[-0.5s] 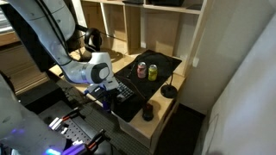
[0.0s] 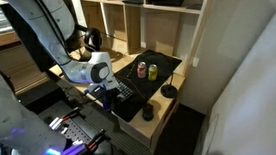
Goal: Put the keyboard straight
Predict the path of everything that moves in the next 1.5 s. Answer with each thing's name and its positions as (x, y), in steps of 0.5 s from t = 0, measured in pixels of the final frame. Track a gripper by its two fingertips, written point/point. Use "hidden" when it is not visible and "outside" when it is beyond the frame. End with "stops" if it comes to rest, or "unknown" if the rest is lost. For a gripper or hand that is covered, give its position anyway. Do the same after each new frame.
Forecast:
gripper: (111, 112)/(115, 102) (111, 112)/(115, 102) (115, 106)/(121, 96) (115, 106)/(120, 96)

